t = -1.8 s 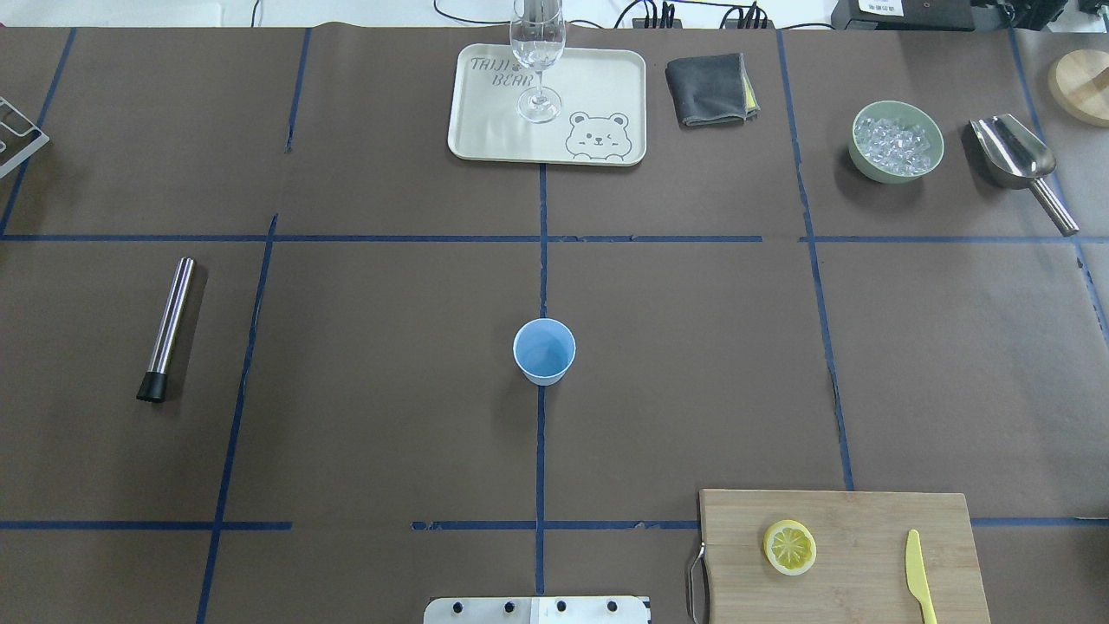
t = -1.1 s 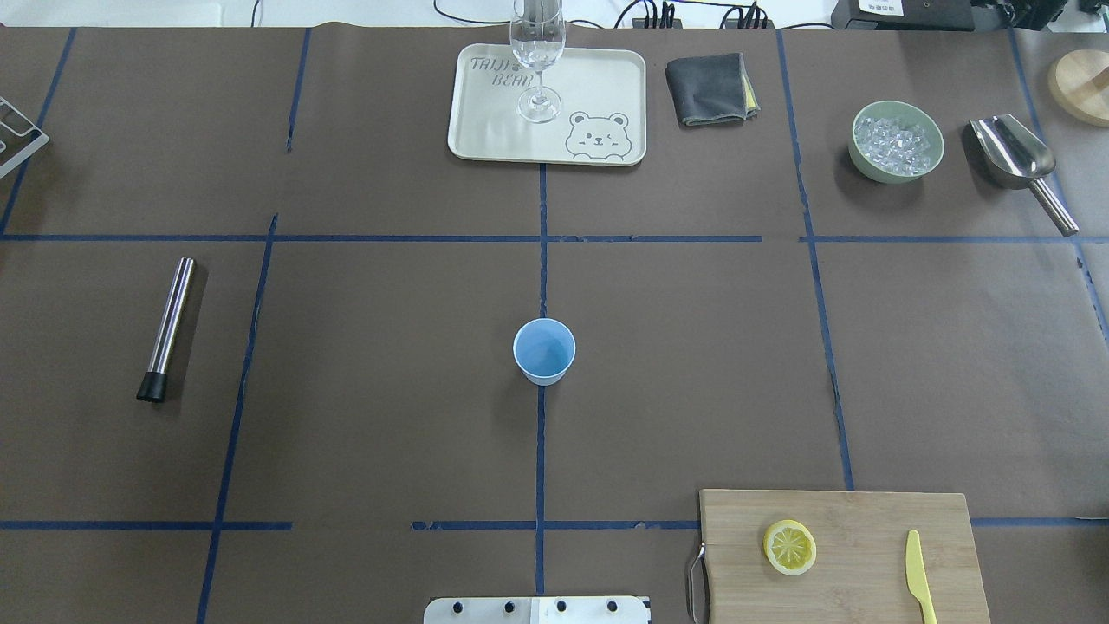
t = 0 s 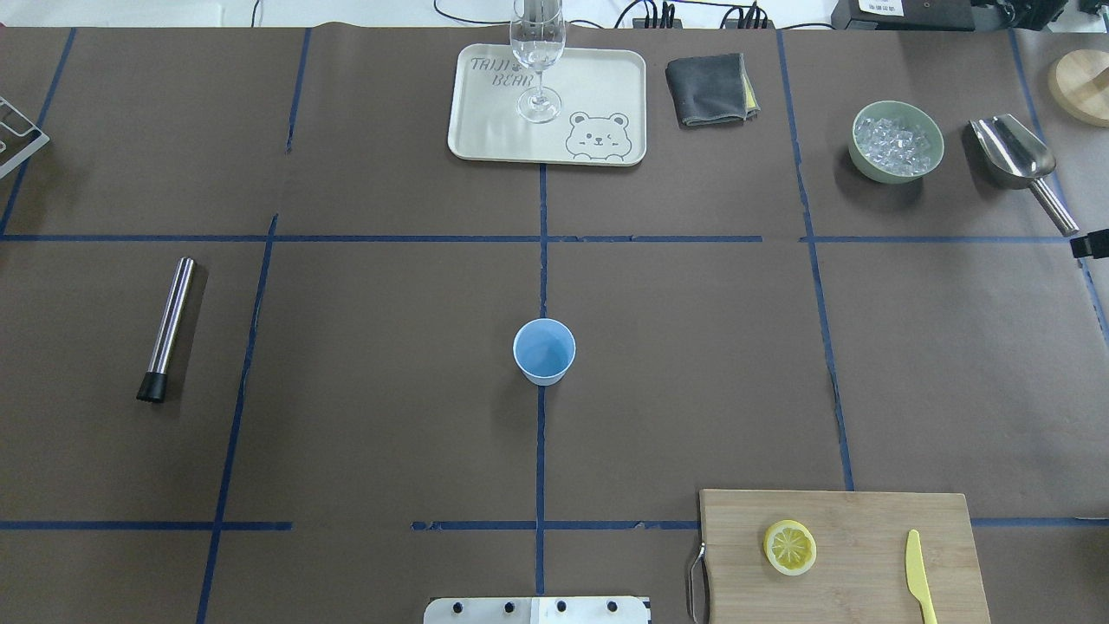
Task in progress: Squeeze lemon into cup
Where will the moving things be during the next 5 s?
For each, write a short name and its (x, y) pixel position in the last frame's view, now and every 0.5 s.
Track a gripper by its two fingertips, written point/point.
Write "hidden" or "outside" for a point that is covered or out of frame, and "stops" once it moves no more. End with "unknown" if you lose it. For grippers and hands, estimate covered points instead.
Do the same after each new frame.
robot's right gripper: (1074, 251)/outside (937, 325)/(1005, 313) (838, 422)/(909, 416) (788, 491)/(859, 485) (767, 522)/(837, 513) (755, 528)/(822, 518) (754, 544)/(819, 533) (760, 552)/(821, 541) (763, 552)/(818, 541) stops

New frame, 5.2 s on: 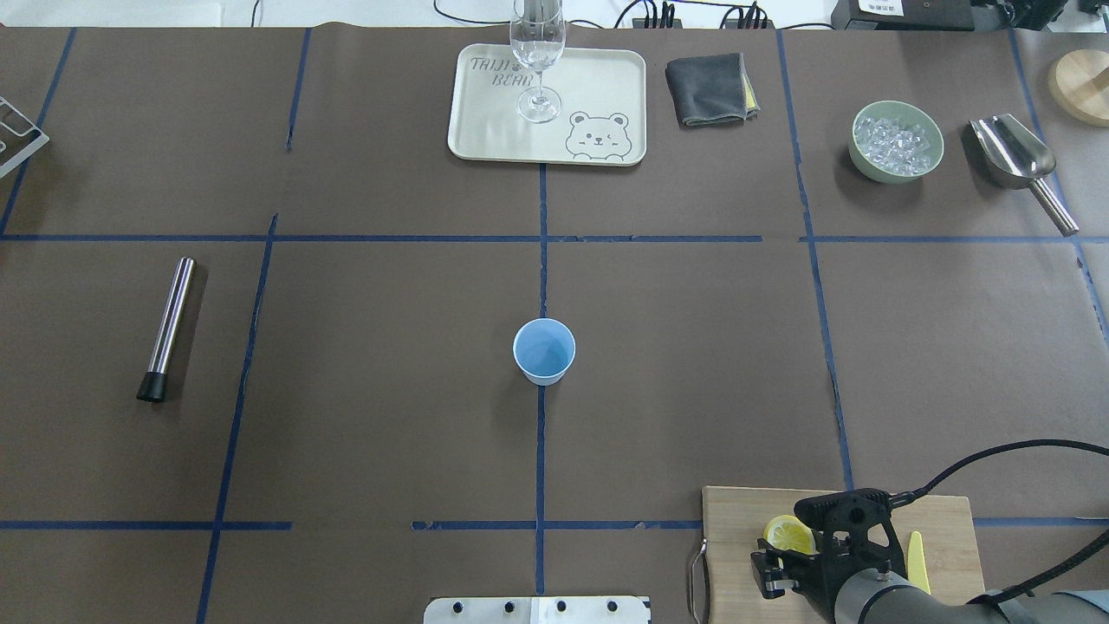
lemon slices: (788, 539) (782, 527) (780, 510) (781, 496) (778, 479) (736, 444) hidden hidden hidden hidden hidden
robot's right gripper: (763, 547)/(808, 538) (760, 536)/(799, 530) (759, 515)/(798, 510) (761, 503)/(799, 499) (762, 488)/(800, 486) (709, 446)/(749, 445) (605, 386)/(647, 388) (541, 351)/(576, 353) (527, 333)/(560, 336) (526, 334)/(558, 335) (511, 333)/(575, 337)

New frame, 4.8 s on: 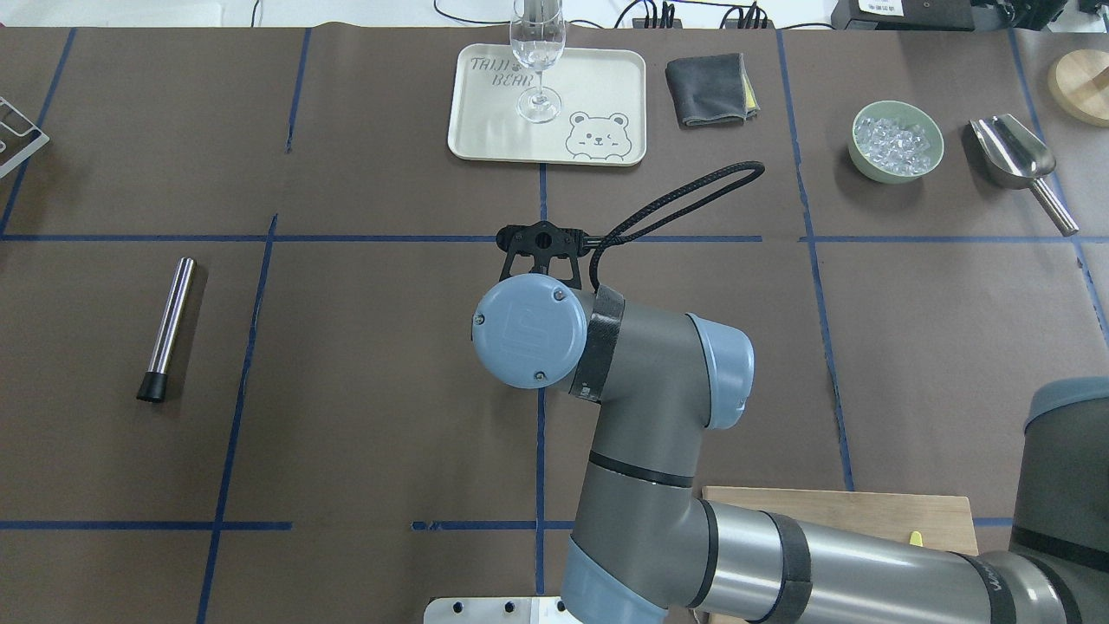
robot's left gripper: outside outside outside outside outside/(43, 146) (53, 175)/(114, 195) (105, 238)/(156, 248) (136, 266)/(182, 276) (163, 268)/(207, 284) (159, 271)/(199, 287) (164, 277)/(196, 284)
robot's right gripper: (517, 333)/(570, 337) (509, 327)/(581, 330) (605, 242)/(677, 233) (845, 144)/(912, 119) (1100, 185)/outside outside outside stops

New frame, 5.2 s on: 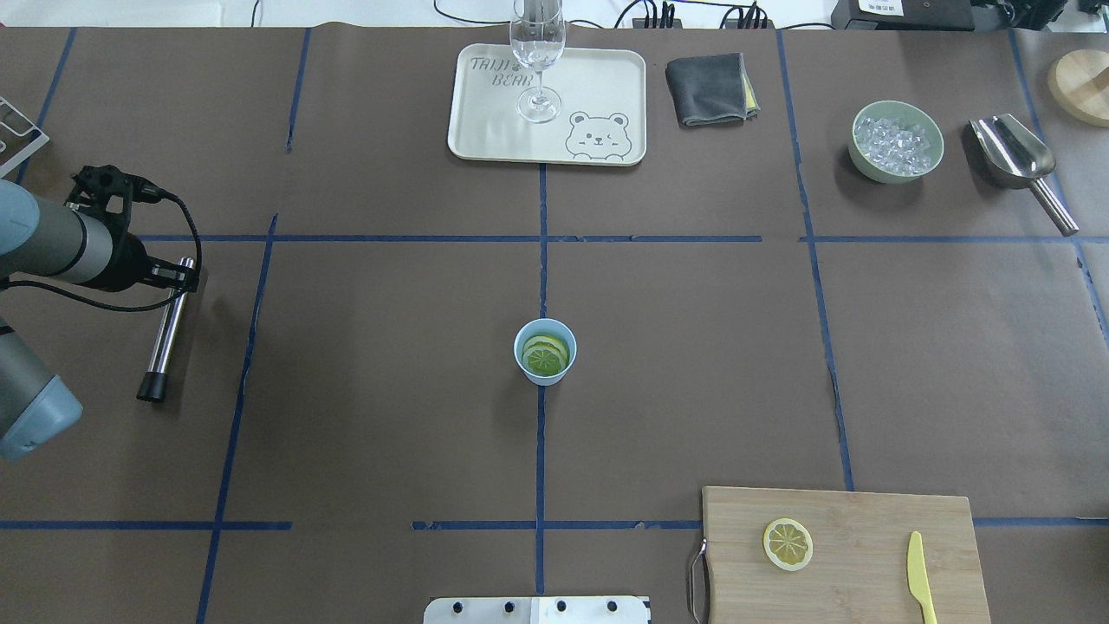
steel muddler with black tip: (168, 329) (165, 331) (165, 331) (165, 331) (165, 331) (169, 325) (175, 318) (181, 311) (261, 235) (351, 191) (452, 224)
robot's left gripper: (163, 278)/(194, 285) (159, 283)/(190, 289) (160, 283)/(191, 290) (160, 284)/(192, 291) (161, 284)/(192, 291) (163, 285)/(191, 291) (168, 286)/(189, 291) (187, 272)/(205, 277) (289, 190)/(304, 201) (358, 107)/(374, 122) (468, 189)/(480, 207)

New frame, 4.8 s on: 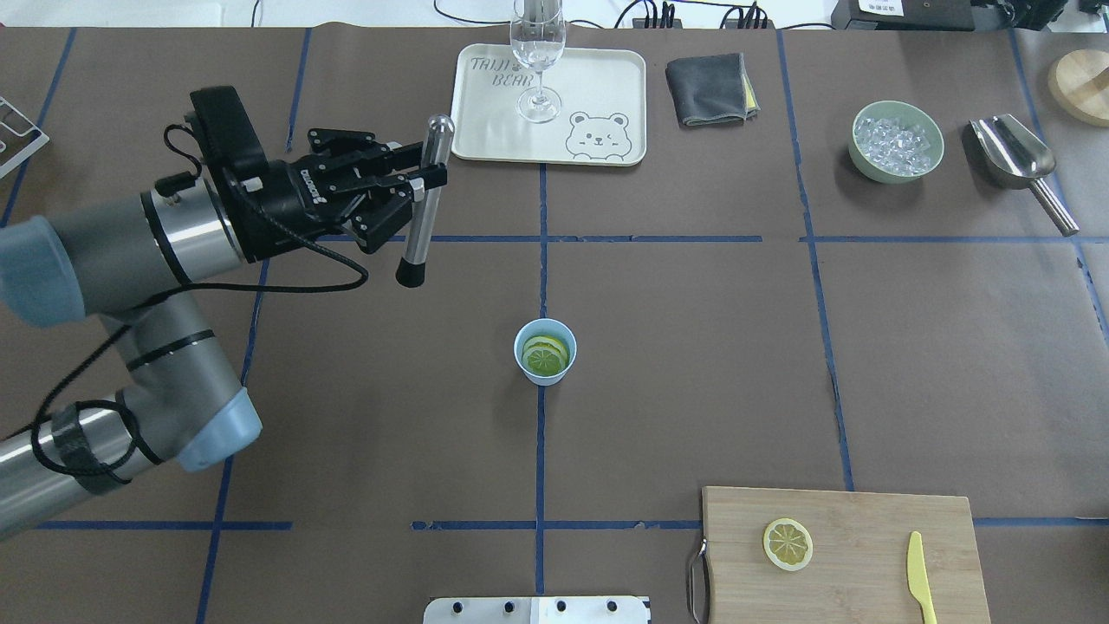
steel muddler with black tip: (425, 201) (507, 270) (541, 301) (543, 308) (546, 310) (547, 278) (548, 247) (465, 222) (323, 224) (247, 244) (176, 265)
robot's left gripper: (436, 153)/(448, 172) (526, 243)/(540, 261) (557, 245)/(572, 263) (553, 249)/(569, 265) (551, 281)/(566, 296) (563, 255)/(579, 272) (550, 205)/(568, 222) (472, 171)/(489, 184) (333, 172)/(351, 181) (209, 178)/(231, 184) (163, 219)/(185, 219)

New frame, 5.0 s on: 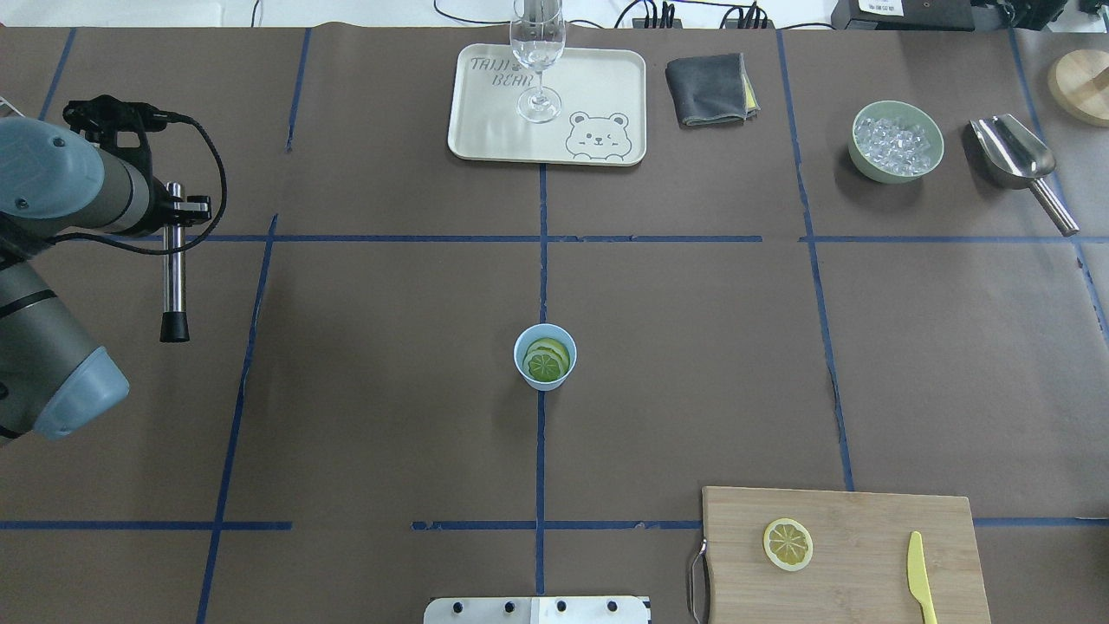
steel muddler with black tip: (175, 263) (189, 299) (195, 319) (197, 326) stops
robot's left gripper: (164, 218)/(186, 218) (174, 254)/(196, 254) (196, 276)/(217, 279) (195, 283)/(216, 285) (185, 281)/(232, 287) (169, 257)/(238, 267) outside/(30, 186) outside outside outside outside

